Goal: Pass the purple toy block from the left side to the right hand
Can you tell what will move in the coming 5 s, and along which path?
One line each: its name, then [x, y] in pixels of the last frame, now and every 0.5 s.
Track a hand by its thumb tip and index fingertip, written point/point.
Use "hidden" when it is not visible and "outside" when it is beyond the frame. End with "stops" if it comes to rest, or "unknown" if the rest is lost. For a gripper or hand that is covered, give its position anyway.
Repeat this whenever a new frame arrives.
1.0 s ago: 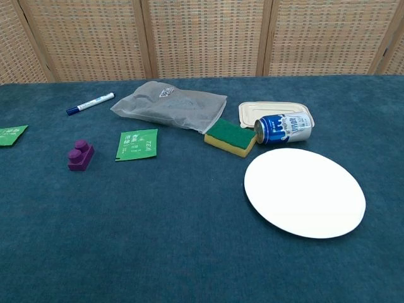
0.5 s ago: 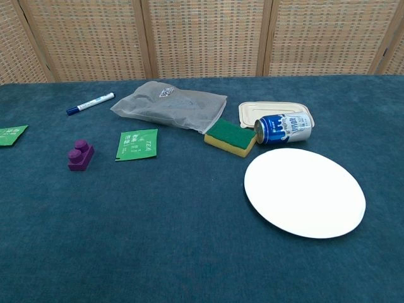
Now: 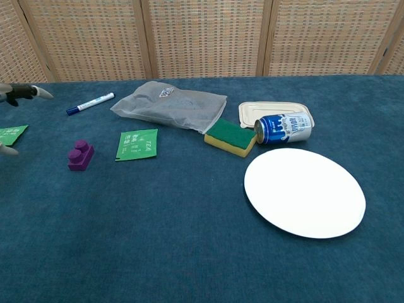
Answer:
purple toy block: [81, 156] [81, 156] [81, 156] [83, 152] [110, 151] [165, 167] [187, 184] stops
left robot hand: [18, 153]/[52, 97] [63, 171]/[93, 129] [73, 171]/[98, 140] [81, 165]/[99, 138] [108, 165]/[127, 137] [160, 183]/[182, 151] [175, 189]/[205, 147] [131, 142]/[167, 74] [9, 110]/[29, 30] outside outside
right robot hand: outside outside outside outside outside outside outside outside outside [370, 147]/[340, 102] [232, 181]/[157, 130]

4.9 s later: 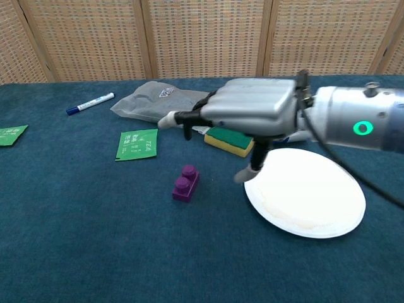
purple toy block: [186, 184] [186, 184] [188, 184] [197, 188] [193, 177] [279, 114] [372, 122] [378, 160] [380, 167] [380, 173] [378, 175]
right robot hand: [236, 180]/[160, 126] [218, 187]/[146, 146] [208, 191]/[157, 167] [209, 193]/[192, 183] [203, 182]/[191, 171] [289, 122]/[277, 107] [379, 130]/[372, 115] [387, 168]/[378, 152] [392, 175]/[379, 159] [395, 174]/[367, 152] [396, 167]/[348, 134]

